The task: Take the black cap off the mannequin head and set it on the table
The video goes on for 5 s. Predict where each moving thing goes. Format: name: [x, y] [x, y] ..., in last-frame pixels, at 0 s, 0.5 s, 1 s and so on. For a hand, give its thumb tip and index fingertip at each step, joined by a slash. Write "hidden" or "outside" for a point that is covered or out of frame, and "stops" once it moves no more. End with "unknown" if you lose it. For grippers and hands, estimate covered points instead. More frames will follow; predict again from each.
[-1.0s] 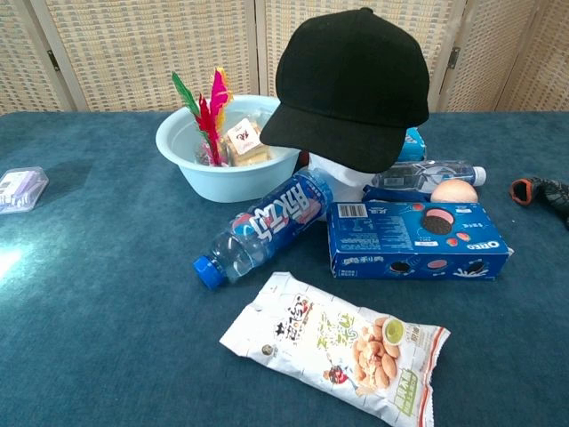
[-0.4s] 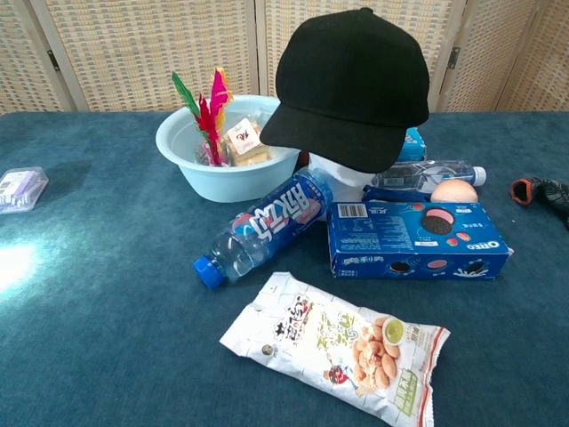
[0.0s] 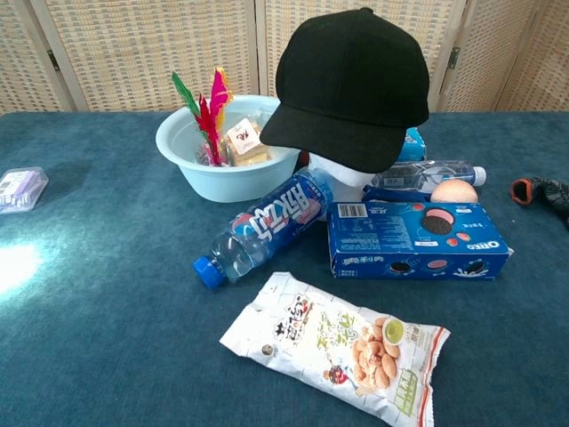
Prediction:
black baseball cap: [349, 90] [349, 90] [349, 90] [349, 90] [349, 90] [349, 89] [351, 87] [356, 76] [359, 54] [340, 33] [270, 29]
left robot hand: outside [74, 198]/[132, 89] [197, 206]/[235, 157] [252, 176]/[279, 129] [287, 170]/[312, 127] [304, 162]/[319, 131] [310, 144]/[320, 126] [321, 117]/[328, 104] [341, 49]/[342, 34] [331, 0]/[327, 0] outside

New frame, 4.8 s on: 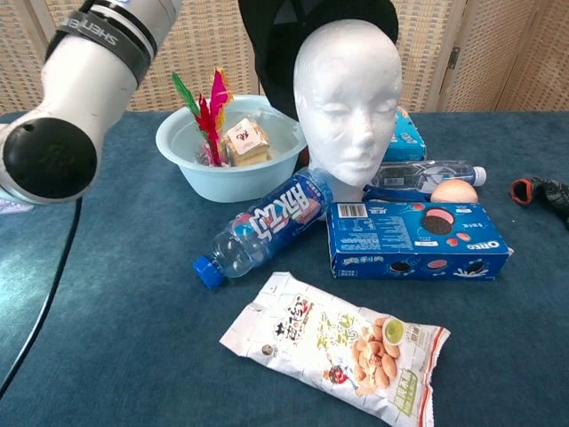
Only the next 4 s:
black baseball cap: [317, 27] [216, 31] [135, 43] [96, 64] [76, 90] [61, 125] [73, 163] [82, 179] [86, 188]
colorful feather shuttlecock: [207, 120] [208, 120] [205, 121] [202, 121] [210, 125] [213, 129] [201, 130] [206, 128] [210, 127]
left robot hand: outside outside outside [25, 8]/[23, 0] outside outside [18, 157]/[24, 139] [29, 232]/[54, 193] [12, 269]/[68, 179]

